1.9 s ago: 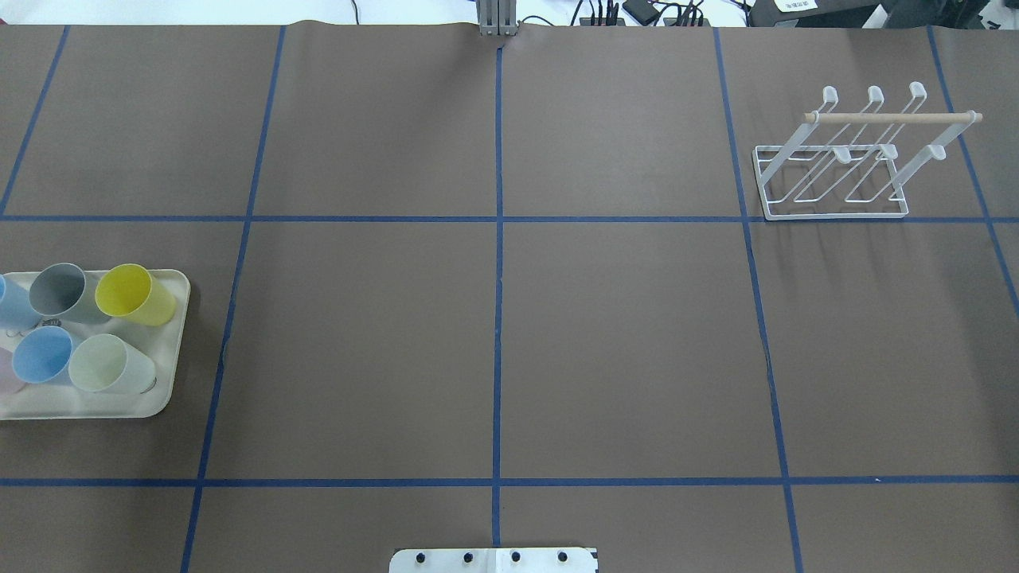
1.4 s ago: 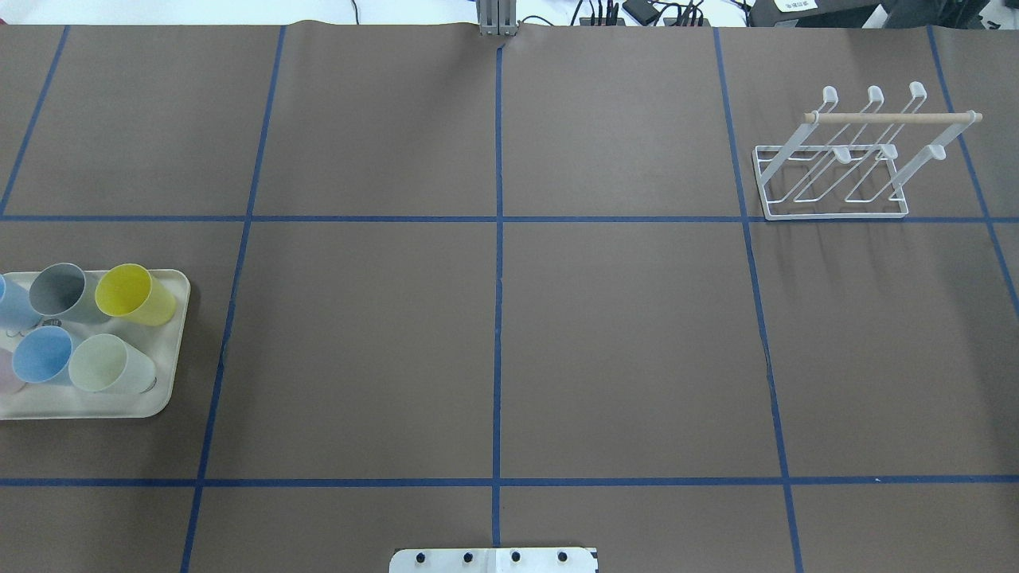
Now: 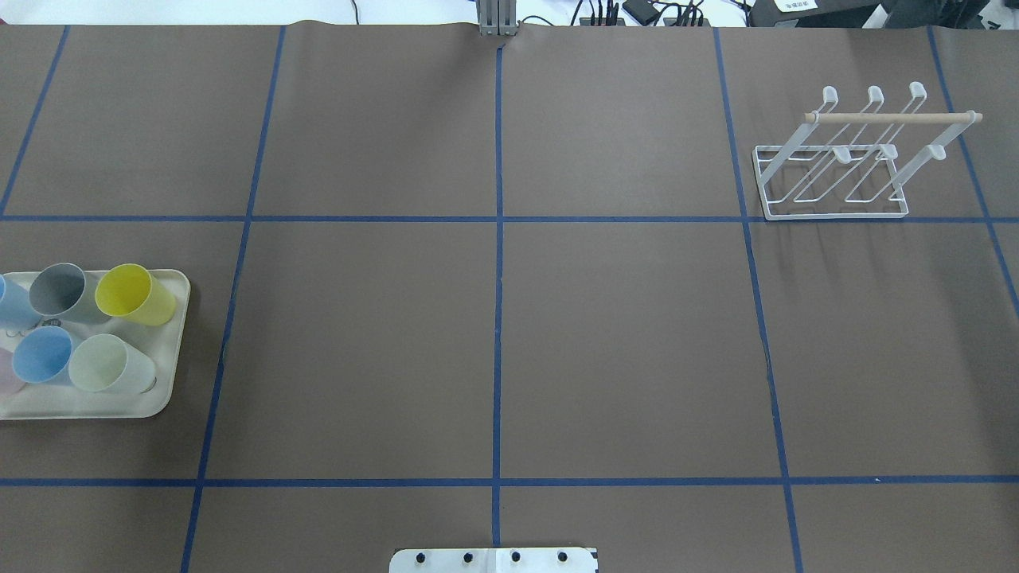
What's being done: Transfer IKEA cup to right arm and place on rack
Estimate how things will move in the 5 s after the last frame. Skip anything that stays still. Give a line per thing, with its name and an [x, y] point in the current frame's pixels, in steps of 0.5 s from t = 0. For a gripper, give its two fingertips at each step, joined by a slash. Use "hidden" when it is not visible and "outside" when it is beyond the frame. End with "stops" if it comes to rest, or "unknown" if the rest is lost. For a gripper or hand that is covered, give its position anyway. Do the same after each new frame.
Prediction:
robot's right gripper: outside outside outside outside [1005, 218]/outside [915, 238]/[958, 224] [883, 248]/[927, 231] [878, 251]/[921, 234] [879, 254]/[921, 236] [877, 253]/[918, 234] [823, 225]/[861, 200]

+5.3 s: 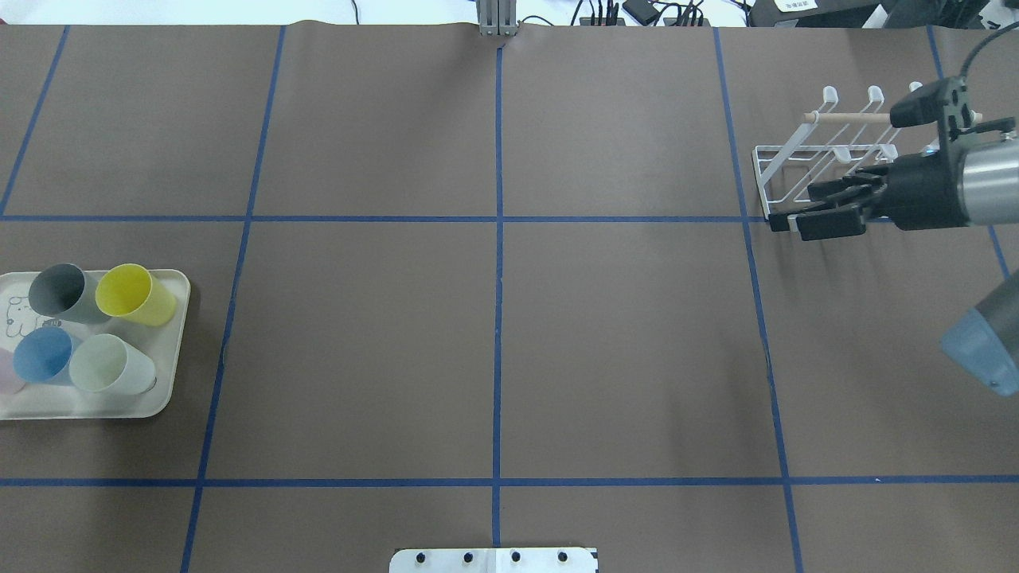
light blue cup: hidden hidden [216, 112] [381, 130] [417, 162] [435, 197] [451, 227] [454, 231] [456, 235] stops
robot's left gripper: outside outside [187, 125]/[188, 124] [352, 149]/[353, 147] [397, 189]/[398, 187] [411, 218]/[412, 217] [419, 238]/[420, 236] [427, 251]/[429, 250] [429, 253]/[430, 252] [429, 253]/[430, 252] [415, 261]/[442, 238]
robot's right gripper: [760, 220]/[795, 193] [617, 198]/[662, 163] [550, 241]/[588, 187] [479, 276]/[510, 212] [460, 294]/[489, 226] [460, 292]/[488, 224] [459, 292]/[488, 223] [458, 292]/[487, 224] [459, 286]/[483, 230] stops

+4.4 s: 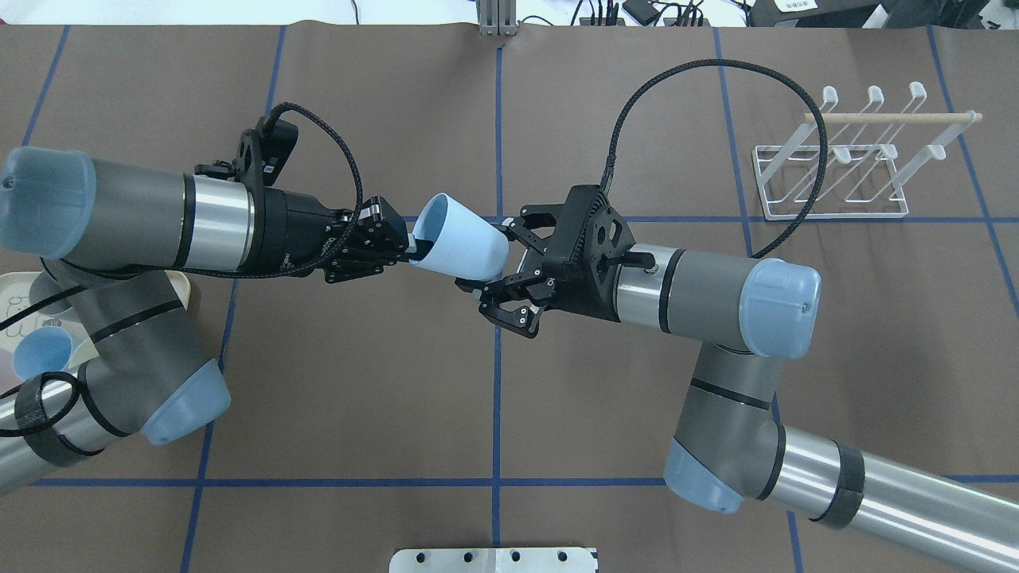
light blue cup: [459, 239] [460, 237] [462, 235] [511, 194] [613, 111] [762, 15] [858, 24] hidden hidden hidden hidden
robot's left gripper: [429, 254]/[430, 252] [418, 260]/[442, 241] [370, 238]/[409, 206] [255, 211]/[292, 194] [222, 217]/[260, 207] stops
robot's right gripper: [459, 280]/[480, 233] [460, 281]/[481, 234] [463, 279]/[484, 233] [500, 242]/[526, 203] [621, 144]/[647, 107] [780, 49]/outside [918, 15]/outside [979, 7]/outside [947, 44]/[919, 6] [949, 61]/[921, 25] [938, 71]/[910, 36]

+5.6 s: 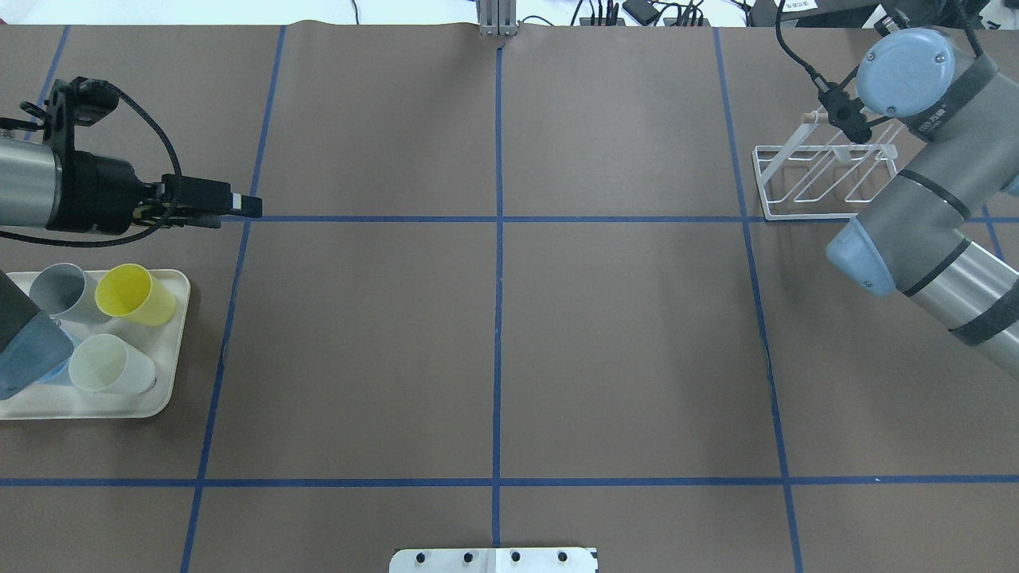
robot's left gripper: [221, 219]/[259, 210] [222, 219]/[260, 210] [220, 220]/[258, 211] [215, 214]/[253, 206] [162, 175]/[207, 181] [61, 171]/[112, 195] [9, 188]/[65, 216] outside/[41, 221] [8, 230]/[61, 250] [30, 263]/[79, 282] [21, 270]/[70, 290]
robot's right gripper: [938, 76]/[910, 42] [939, 85]/[902, 38] [932, 85]/[895, 34] [881, 85]/[864, 20] [797, 126]/[814, 56] [673, 168]/[717, 112] [594, 211]/[642, 161] [576, 223]/[625, 173] [574, 226]/[623, 176] stops

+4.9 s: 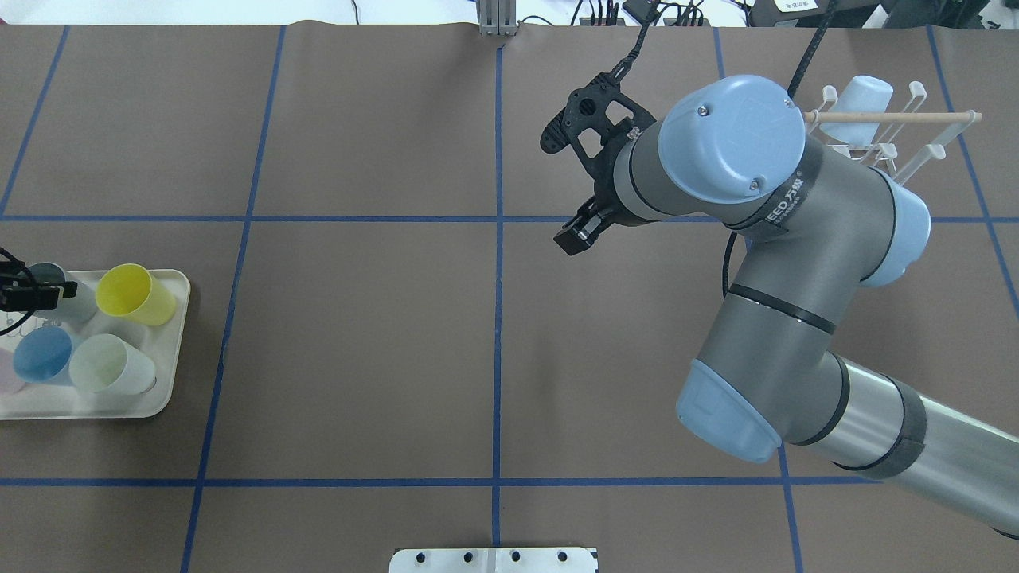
grey cup: [62, 294] [60, 295] [57, 296] [57, 296] [57, 296] [57, 296] [59, 295] [61, 294] [58, 283] [34, 216] [74, 162]
robot's left gripper: [22, 269]/[71, 289] [25, 277]/[71, 297] outside/[48, 279] outside/[35, 268] outside/[33, 270] [6, 261]/[39, 276] [19, 269]/[46, 282] [31, 276]/[37, 279] [34, 270]/[35, 270] outside [1, 143]/[1, 143]
robot's right gripper: [571, 232]/[619, 182] [569, 237]/[617, 186] [569, 241]/[616, 190] [569, 243]/[616, 192] [570, 244]/[617, 193] [572, 241]/[619, 191] [570, 240]/[617, 191] [569, 240]/[616, 190] [567, 238]/[614, 188] [542, 229]/[589, 179] [514, 225]/[562, 176]

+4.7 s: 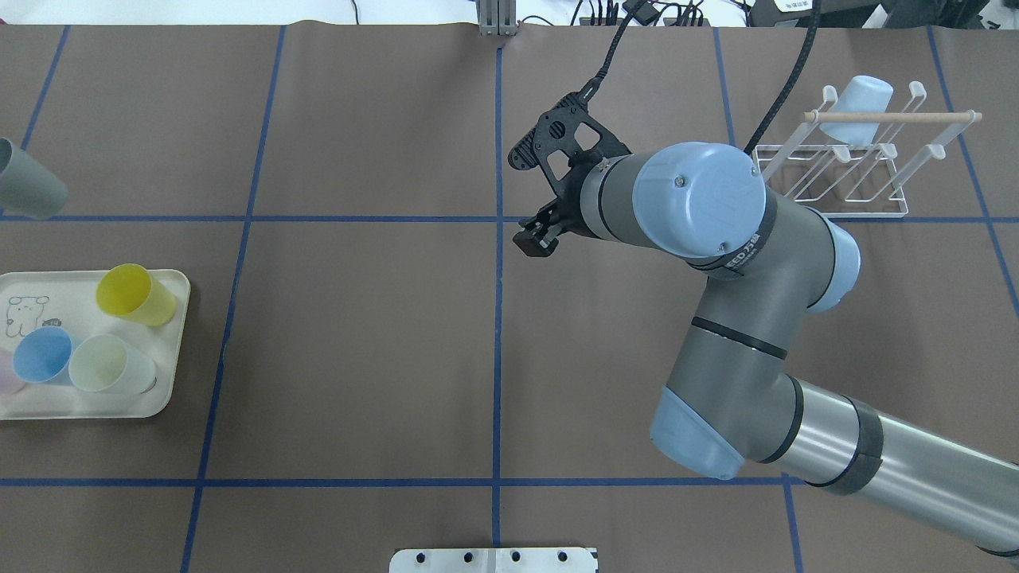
grey cup: [21, 178] [119, 148] [280, 142] [373, 173] [399, 198] [407, 216] [411, 227] stops
robot's left gripper: outside [69, 144]/[70, 143] [268, 158]/[268, 157] [347, 206]/[348, 204] [358, 221]/[359, 220] [362, 233]/[362, 232] [368, 242]/[368, 241] stops
robot's right gripper: [528, 227]/[576, 177] [499, 229]/[548, 179] [467, 247]/[514, 193] [431, 269]/[472, 208] [435, 280]/[471, 217] [432, 282]/[468, 218] [430, 281]/[466, 216] [426, 287]/[462, 222] [420, 290]/[455, 226] stops

